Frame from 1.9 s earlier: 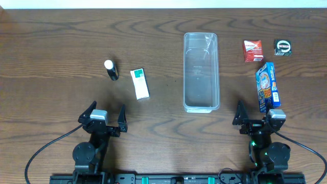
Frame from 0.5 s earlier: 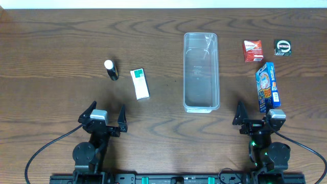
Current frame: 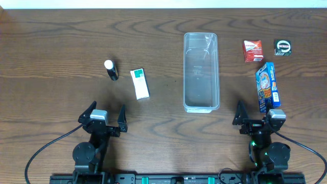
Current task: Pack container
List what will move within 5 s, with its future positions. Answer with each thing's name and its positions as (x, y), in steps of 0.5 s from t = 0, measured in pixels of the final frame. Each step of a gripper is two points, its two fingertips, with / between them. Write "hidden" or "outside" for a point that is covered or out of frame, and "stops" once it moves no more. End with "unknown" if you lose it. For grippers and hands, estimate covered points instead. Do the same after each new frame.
blue KoolFever box: (268, 87) (268, 87) (268, 87) (268, 87) (268, 87) (268, 87) (268, 87) (267, 87) (267, 87) (261, 83) (237, 62)
robot's right gripper: (241, 102)/(266, 103) (241, 102)/(266, 103) (228, 105)/(247, 102) (237, 99)/(263, 92) (269, 69)/(300, 73) (263, 77)/(290, 77) (261, 85)/(285, 85) (261, 87)/(275, 87) (264, 88)/(268, 88) (264, 85)/(267, 85) (253, 53)/(255, 53)

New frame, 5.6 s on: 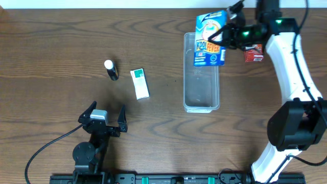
blue KoolFever box: (210, 38) (201, 49) (194, 60) (192, 63) (191, 63) (194, 65) (198, 69) stops
robot's right gripper: (209, 39)/(211, 40) (199, 49)/(202, 50) (196, 50)/(206, 53) (199, 53)/(199, 53) (191, 60)/(191, 60) (196, 63)/(196, 63) (213, 61)/(214, 61) (233, 39)/(257, 38) (249, 42)/(272, 40) (244, 51)/(265, 49) (244, 51)/(264, 49)

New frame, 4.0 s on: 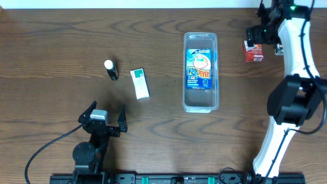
red Panadol box: (253, 51) (253, 51) (253, 51) (253, 51) (252, 51) (253, 48) (254, 45) (255, 41) (219, 41) (204, 49) (202, 62)
robot's right gripper: (248, 43)/(271, 40) (245, 51)/(265, 49) (244, 51)/(263, 49) (243, 52)/(262, 51) (243, 53)/(261, 52) (243, 55)/(259, 54) (245, 56)/(258, 56) (245, 44)/(261, 44) (203, 37)/(220, 36) (193, 52)/(210, 52) (193, 63)/(209, 63)

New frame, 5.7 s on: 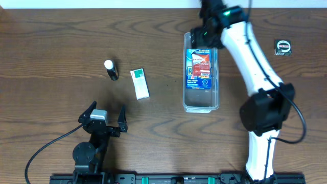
small dark green box: (283, 48) (283, 48) (283, 48) (283, 48) (283, 48) (283, 48) (283, 48) (282, 48) (282, 48) (261, 32) (232, 44)
robot's right gripper: (195, 42)/(214, 42) (269, 26)/(297, 25) (275, 36)/(299, 36) (276, 48)/(298, 50) (276, 46)/(298, 47) (272, 48)/(293, 50) (274, 48)/(290, 49) (276, 49)/(290, 51) (275, 48)/(289, 50) (251, 31)/(268, 32) (201, 42)/(218, 42)

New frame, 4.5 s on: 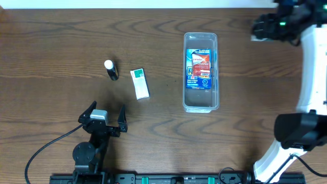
small dark green box: (261, 32) (232, 44) (203, 55) (204, 58) stops
robot's left gripper: (96, 102)/(123, 106) (96, 102)/(123, 106) (96, 102)/(123, 106) (96, 102)/(123, 106) (96, 102)/(123, 106) (96, 102)/(123, 106) (96, 102)/(123, 106) (96, 102)/(123, 106) (109, 104)/(134, 113) (102, 87)/(129, 91) (125, 83)/(152, 80)
robot's right gripper: (251, 31)/(268, 32) (201, 42)/(218, 42) (196, 56)/(212, 57) (195, 58)/(211, 59) (193, 55)/(210, 56) (247, 31)/(273, 39) (271, 49)/(294, 61) (270, 58)/(292, 70) stops

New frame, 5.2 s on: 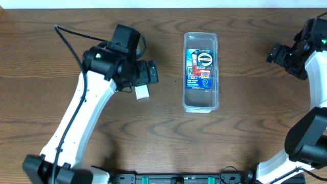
robot's left gripper: (128, 82)/(155, 77) (125, 86)/(149, 83) (129, 86)/(152, 82) (126, 83)/(148, 77) (126, 86)/(148, 80) (127, 87)/(149, 82) (128, 88)/(149, 82) (127, 88)/(149, 83) (128, 89)/(149, 84) stops

